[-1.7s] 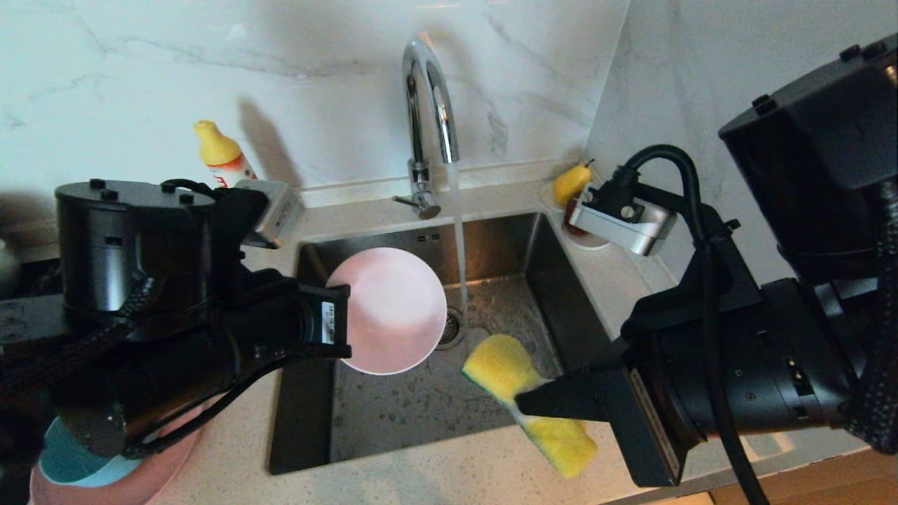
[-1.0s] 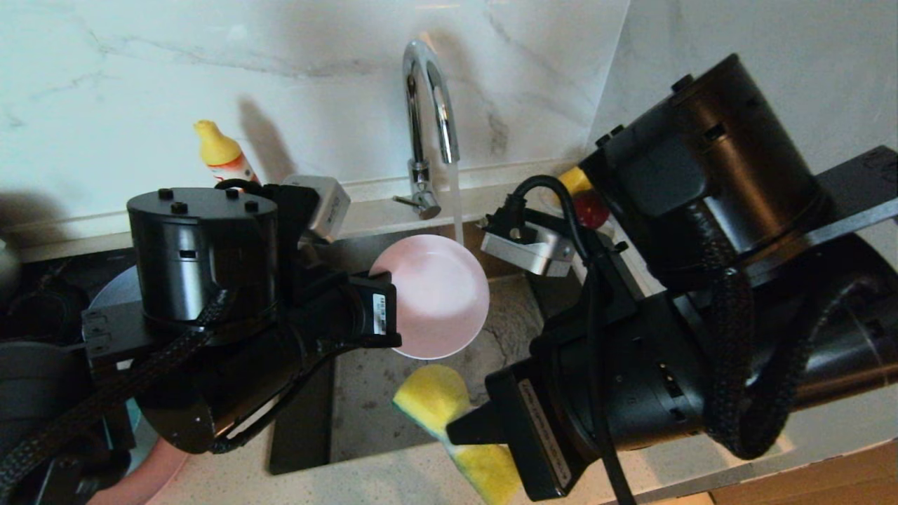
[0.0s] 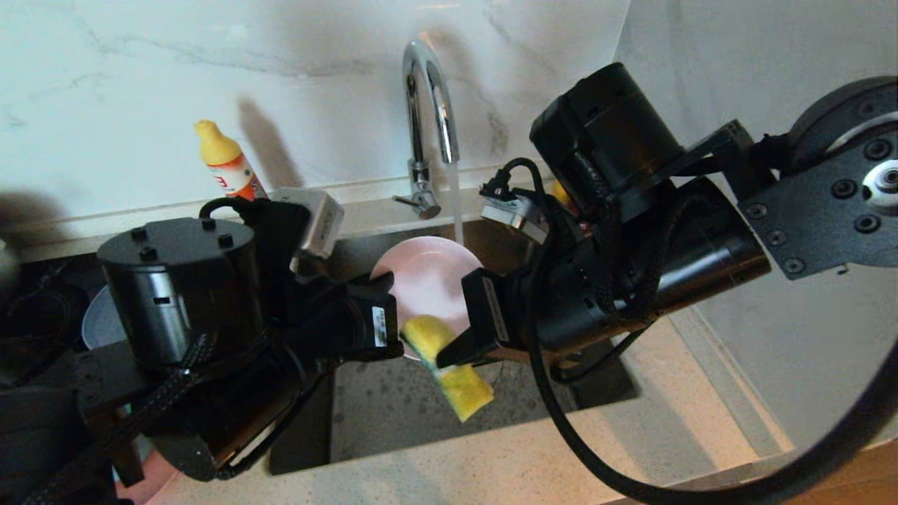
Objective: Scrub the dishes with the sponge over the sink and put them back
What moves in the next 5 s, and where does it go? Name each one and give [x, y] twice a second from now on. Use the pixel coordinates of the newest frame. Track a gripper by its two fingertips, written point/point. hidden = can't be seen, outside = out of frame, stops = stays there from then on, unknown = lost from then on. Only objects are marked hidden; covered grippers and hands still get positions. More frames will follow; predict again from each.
pink bowl: [429, 297] [433, 314] [435, 328] [434, 319] [434, 303] [436, 294] [436, 291] [435, 291] [434, 296] [428, 313] [431, 323]
yellow and green sponge: [446, 366] [451, 347] [456, 328] [468, 325] [464, 341] [443, 363] [449, 359] [468, 343] [481, 325] [481, 303] [462, 304]
robot's left gripper: [384, 276]/[385, 276] [390, 287]/[391, 288] [388, 300]/[389, 300] [387, 298]/[388, 299] [385, 272]/[386, 273] [387, 274]/[388, 274] [389, 265]/[390, 265] [386, 261]/[387, 261] [384, 270]/[385, 270] [382, 291]/[383, 291] [383, 295]/[384, 295]
robot's right gripper: [446, 358]/[447, 358] [447, 339]/[449, 339] [458, 319]/[459, 320] [473, 316]/[474, 317] [476, 326]/[477, 326] [444, 352]/[445, 352] [429, 375]/[430, 375] [471, 346]/[473, 347] [491, 319]/[492, 320] [489, 295]/[490, 295] [466, 297]/[468, 298]

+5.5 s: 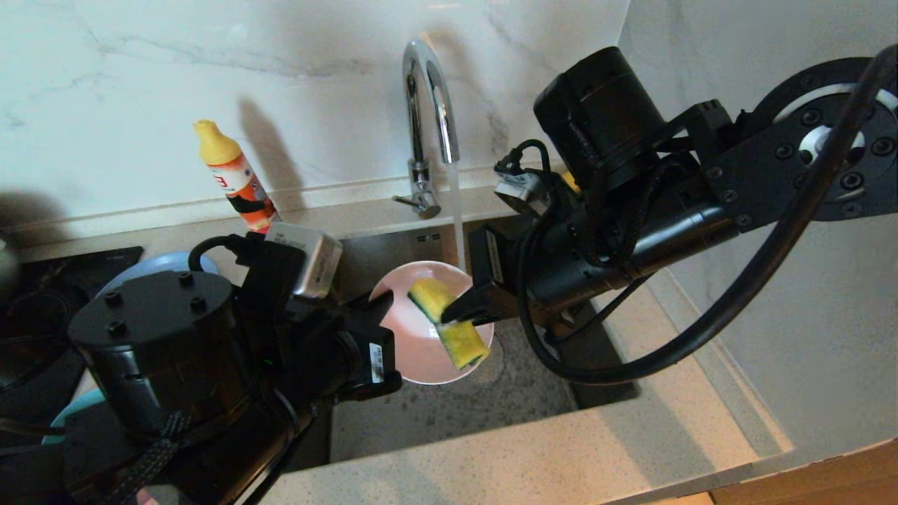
pink bowl: [431, 323] [427, 314] [424, 310] [423, 314] [422, 318] [416, 322] [415, 318] [429, 292] [438, 271] stops
yellow and green sponge: [449, 324] [460, 336] [472, 335] [486, 314] [507, 293] [544, 278] [573, 270] [582, 284] [588, 296] stops
robot's left gripper: [384, 294]/[385, 294] [383, 287]/[384, 287] [376, 284]/[377, 284] [375, 291]/[376, 291] [373, 289]/[374, 290] [372, 294]/[373, 294] [366, 316]/[367, 316] [396, 284]/[397, 284] [395, 276]/[396, 276] [402, 270]/[402, 269] [406, 278]/[406, 277]
robot's right gripper: [450, 317]/[451, 318] [468, 334]/[470, 335] [476, 330]/[477, 331] [490, 305]/[491, 305] [503, 282]/[504, 283] [546, 257]/[547, 258] [573, 262]/[574, 263] [580, 286]/[581, 287] [585, 288]/[586, 289] stops

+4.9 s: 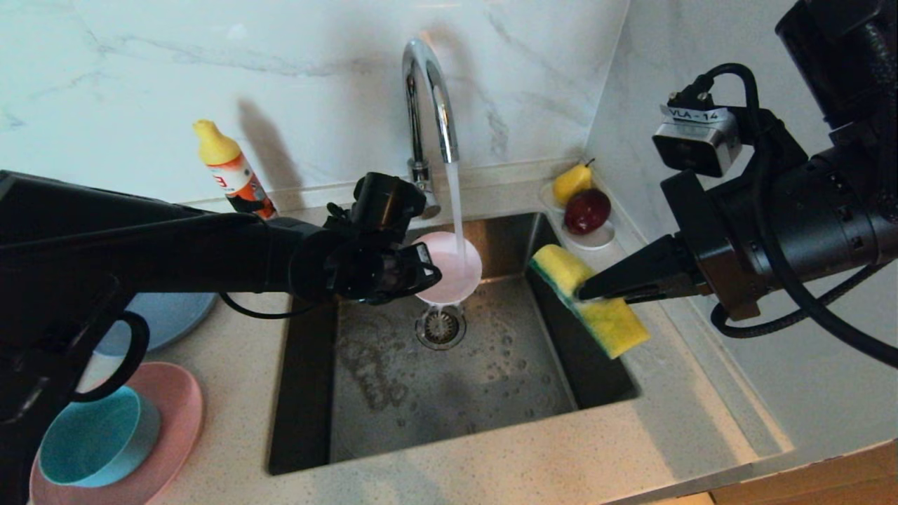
pink bowl: [443, 269] [446, 283] [450, 295] [451, 301] [451, 302] [450, 304] [449, 304] [414, 297] [377, 258] [347, 198] [318, 143]
robot's left gripper: [406, 274]/[406, 274] [407, 290]/[408, 290] [413, 301]/[414, 300] [412, 306]/[412, 306] [414, 308]/[415, 307] [413, 307]/[414, 307] [411, 309]/[412, 309] [375, 296]/[375, 296] [337, 257]/[338, 257] [300, 183]/[301, 183] [265, 129]/[266, 129]

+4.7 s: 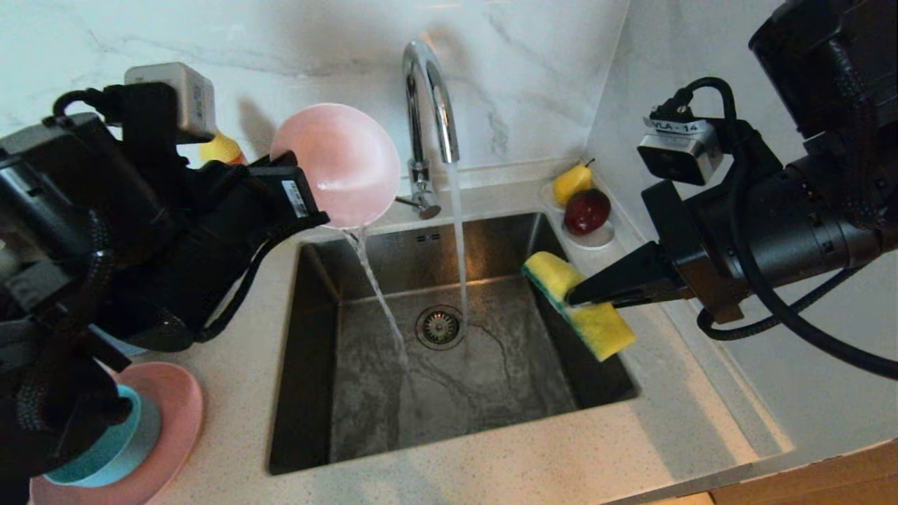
pink bowl: [334, 167] [305, 121] [307, 152] [285, 181] [146, 218] [22, 240] [2, 274] hidden hidden hidden [0, 357]
yellow and green sponge: [578, 304] [578, 303] [578, 303] [593, 304] [596, 307] [594, 319] [591, 326] [587, 333] stops
robot's left gripper: [286, 158]/[287, 158] [251, 111]/[252, 111] [255, 135]/[256, 135] [253, 192]/[254, 192] [95, 241]/[96, 241] outside outside outside outside outside outside
robot's right gripper: [575, 298]/[576, 299] [575, 298]/[576, 298] [575, 297]/[576, 297] [591, 297]/[592, 298] [592, 299]/[594, 300] [589, 312]/[590, 313] [586, 319]/[587, 320] [583, 326]/[584, 327] stops

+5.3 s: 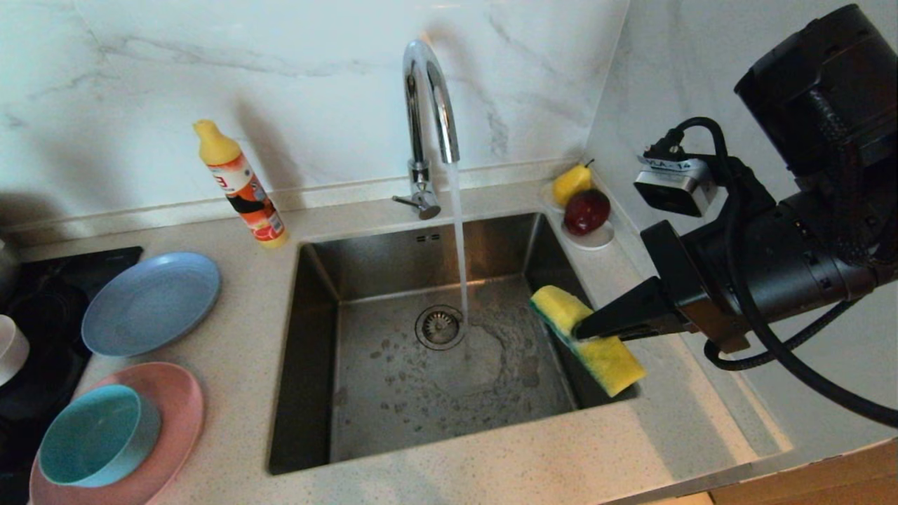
robot's left gripper: outside outside outside outside outside outside outside outside/[59, 439] outside/[77, 448] outside/[94, 455] [26, 498]/[114, 443]

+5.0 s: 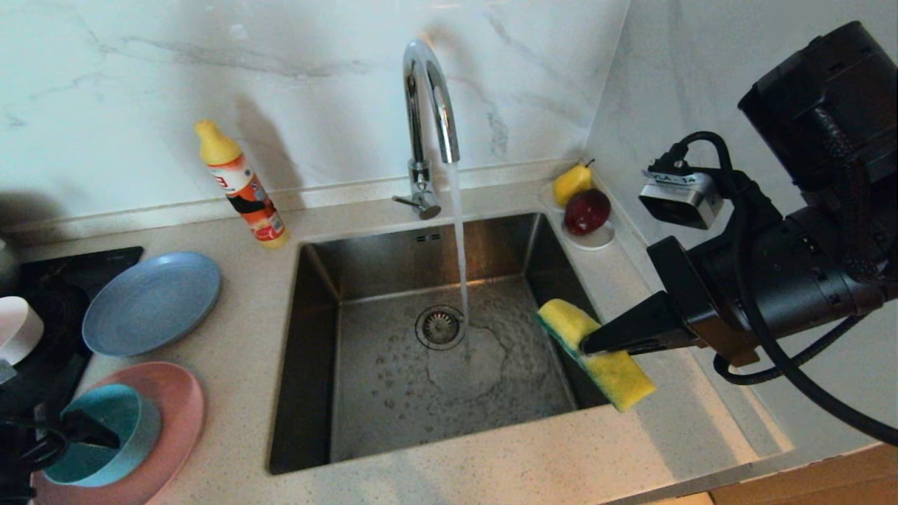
teal bowl: [100, 436] [100, 436] [100, 436] [101, 435] [110, 430] [119, 424] [111, 405] [60, 329] [151, 302] [253, 279] [350, 289]
robot's left gripper: [26, 498]/[114, 443] [47, 492]/[130, 438] [48, 488]/[131, 435] [49, 489]/[132, 435] [66, 470]/[110, 441] [87, 454]/[89, 453] [77, 436]/[79, 435] [24, 365]/[26, 364] [70, 295]/[72, 294] [212, 298]/[214, 297] [320, 310]/[321, 309]

